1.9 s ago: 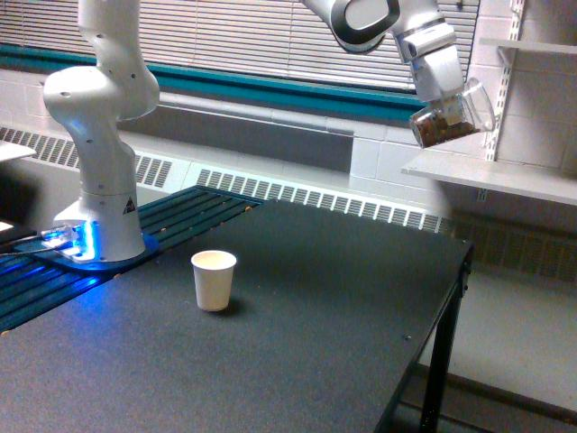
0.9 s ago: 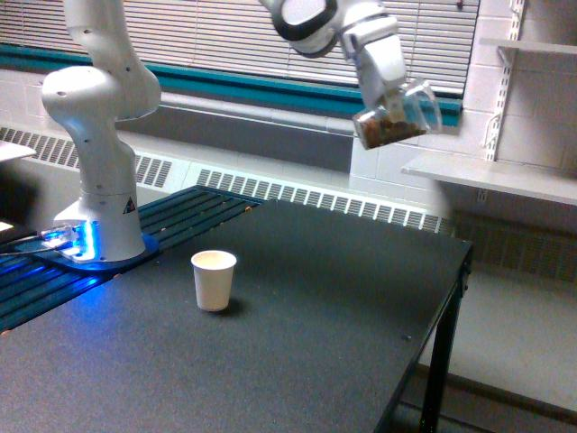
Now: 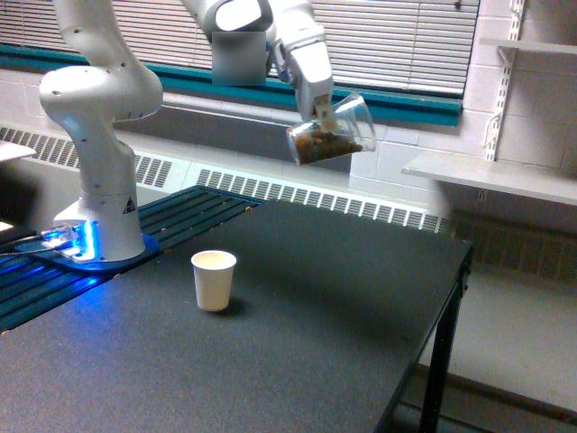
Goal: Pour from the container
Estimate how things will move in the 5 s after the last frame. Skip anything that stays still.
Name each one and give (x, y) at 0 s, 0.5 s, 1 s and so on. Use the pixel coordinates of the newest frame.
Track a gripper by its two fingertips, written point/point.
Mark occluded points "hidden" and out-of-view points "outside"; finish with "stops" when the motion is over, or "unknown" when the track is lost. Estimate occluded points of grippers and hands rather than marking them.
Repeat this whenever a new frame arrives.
clear plastic cup: (333, 132) (289, 139) (260, 136) (241, 132) (228, 130) (217, 131) (206, 131) (194, 134) (191, 144) (190, 150) (189, 151)
gripper: (330, 141)/(330, 143) (293, 148)/(293, 150) (252, 150)/(254, 152) (241, 140)/(243, 142) (227, 141)/(229, 142) (217, 141)/(220, 142) (206, 140)/(208, 141) (192, 141)/(195, 142) (189, 151)/(192, 152) (188, 157)/(190, 157) (187, 156)/(189, 157)

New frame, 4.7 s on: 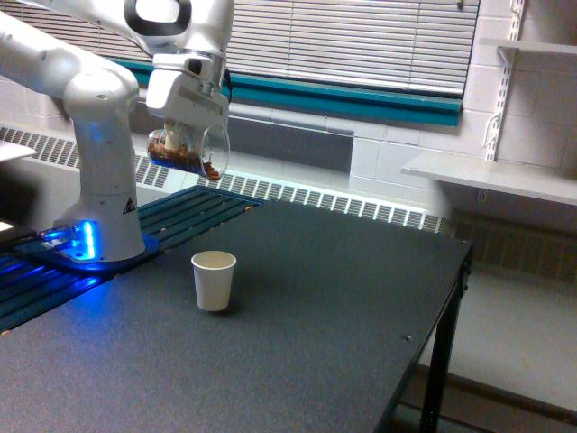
clear plastic cup: (189, 151) (188, 151) (185, 153) (181, 153) (180, 153) (179, 152) (179, 152) (179, 151) (177, 149) (174, 149) (171, 147)
gripper: (187, 156)/(190, 157) (187, 157)/(189, 158) (183, 158)/(186, 158) (179, 158)/(182, 159) (177, 158)/(180, 159) (177, 157)/(180, 158) (177, 157)/(180, 158) (177, 155)/(180, 155) (176, 153)/(178, 154) (172, 152)/(175, 153) (169, 150)/(172, 151)

